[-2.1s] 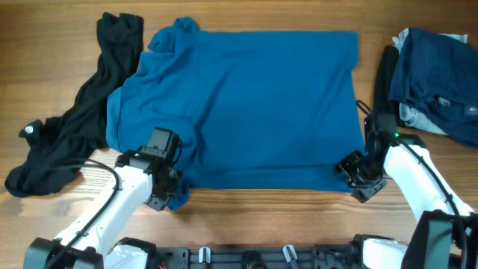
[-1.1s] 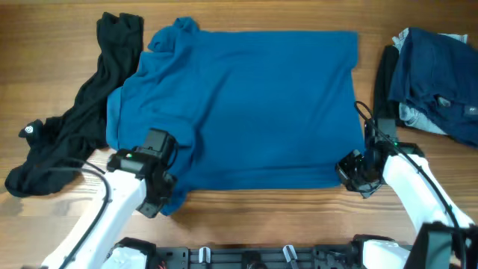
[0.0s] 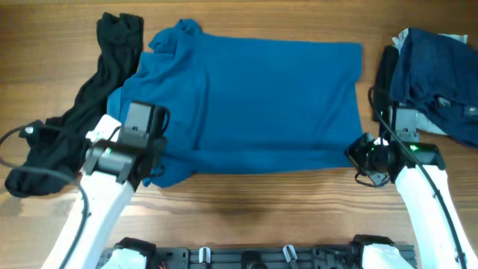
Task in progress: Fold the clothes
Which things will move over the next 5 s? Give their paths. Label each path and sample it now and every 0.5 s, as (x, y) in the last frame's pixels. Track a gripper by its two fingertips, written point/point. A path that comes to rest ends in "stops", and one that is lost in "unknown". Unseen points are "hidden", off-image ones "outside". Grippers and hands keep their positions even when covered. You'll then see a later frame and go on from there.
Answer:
robot's left gripper: (143, 147)/(143, 147) (147, 122)/(147, 121) (148, 112)/(148, 112) (127, 120)/(151, 92) (143, 32)/(183, 25) (137, 18)/outside (162, 31)/(186, 14) (165, 23)/(197, 29) (167, 12)/(194, 24) (159, 34)/(179, 35) (165, 34)/(165, 34)
robot's right gripper: (353, 158)/(353, 158) (350, 138)/(350, 138) (348, 130)/(348, 130) (339, 105)/(367, 126) (347, 59)/(382, 71) (355, 18)/(377, 46) (338, 23)/(367, 40) (328, 25)/(361, 30) (331, 14)/(360, 12) (330, 26)/(358, 27) (342, 25)/(363, 27)

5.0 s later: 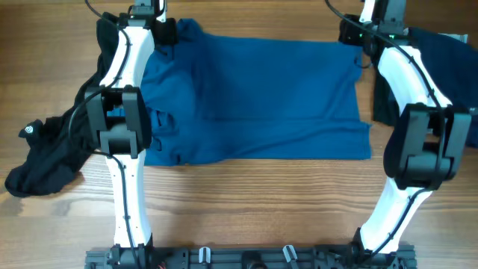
blue polo shirt: (236, 99) (236, 99) (236, 99) (236, 98) (236, 97) (236, 98) (236, 98) (236, 99) (237, 100) (238, 117) (238, 119)
robot's left gripper: (165, 34)/(165, 34) (165, 34)/(165, 34) (163, 35)/(163, 35) (156, 28)/(156, 28) (150, 31)/(150, 31) (157, 30)/(157, 30) (157, 32)/(157, 32) (156, 28)/(156, 28) (148, 38)/(148, 38) (146, 73)/(146, 73) (147, 98)/(148, 98)
robot's right gripper: (342, 25)/(363, 27) (342, 41)/(360, 45) (348, 46)/(359, 49) (356, 41)/(359, 42) (356, 33)/(366, 35) (343, 40)/(358, 42) (343, 39)/(352, 41) (349, 37)/(349, 38) (359, 50)/(359, 50) (363, 85)/(363, 85) (368, 98)/(373, 99)

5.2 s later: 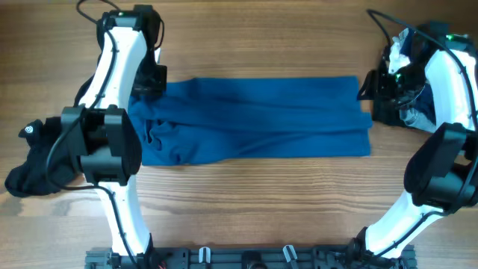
robot's left gripper: (138, 97)/(153, 98) (108, 92)/(145, 91) (143, 105)/(143, 105) (149, 121)/(149, 121) (120, 105)/(153, 100) (118, 95)/(156, 89) stops
robot's right gripper: (359, 99)/(381, 106) (359, 98)/(383, 103) (360, 97)/(383, 101) (360, 96)/(383, 101) (359, 96)/(382, 100) (346, 114)/(367, 116) (344, 114)/(365, 117) (336, 115)/(352, 118) (347, 116)/(348, 116) (372, 98)/(372, 98) (302, 102)/(303, 102)

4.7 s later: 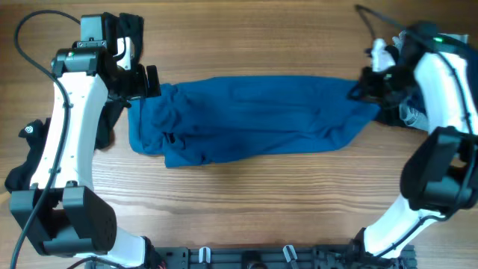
blue polo shirt: (244, 117) (233, 118) (222, 119) (221, 120) (221, 120) (221, 120) (221, 120) (221, 120) (221, 120) (220, 119) (218, 117)
robot's right gripper: (348, 97)/(348, 97) (289, 104)/(290, 104) (248, 119)/(265, 114) (268, 108)/(289, 103) (272, 116)/(284, 111) (262, 128)/(262, 128) (230, 145)/(256, 129) (257, 99)/(274, 97) (269, 99)/(279, 100) (247, 75)/(247, 75) (225, 79)/(255, 81)

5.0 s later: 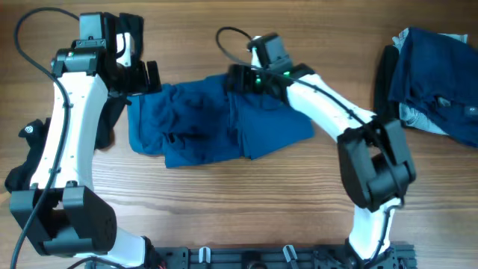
blue polo shirt: (218, 117) (219, 116) (220, 116) (220, 116) (221, 116) (222, 115) (239, 113) (250, 112) stops
robot's left gripper: (120, 90)/(158, 84) (125, 121)/(158, 114) (132, 123)/(151, 119) (118, 128)/(138, 123) (140, 132)/(140, 132) (130, 110)/(131, 110) (195, 79)/(195, 79) (282, 77)/(282, 77) (307, 67)/(307, 68) (257, 73)/(285, 79) (179, 76)/(211, 77)
robot's right gripper: (229, 80)/(259, 82) (278, 74)/(310, 72) (278, 78)/(310, 74) (279, 79)/(310, 75) (279, 81)/(310, 76) (280, 85)/(311, 80) (292, 82)/(323, 83) (329, 69)/(363, 73) (341, 70)/(378, 77) (356, 62)/(391, 74) (316, 81)/(350, 89)

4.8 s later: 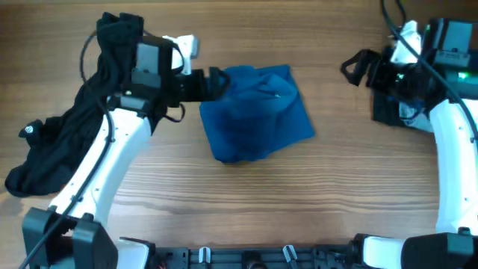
blue polo shirt: (253, 112) (253, 112) (252, 112) (252, 112) (251, 112) (251, 112) (251, 112) (254, 113) (264, 114) stops
robot's left gripper: (195, 79)/(227, 79) (177, 77)/(210, 78) (175, 66)/(208, 71) (174, 67)/(207, 71) (174, 74)/(207, 78) (175, 80)/(207, 83) (173, 81)/(206, 84) (174, 84)/(206, 86) (171, 81)/(204, 85) (194, 83)/(217, 91) (212, 84)/(224, 91)
robot's right gripper: (341, 69)/(373, 81) (309, 80)/(342, 89) (279, 119)/(308, 126) (263, 148)/(280, 152) (261, 147)/(275, 150) (265, 139)/(280, 141) (261, 146)/(271, 146) (275, 146)/(275, 146) (312, 141)/(314, 141) (306, 116)/(336, 123) (305, 116)/(335, 122)

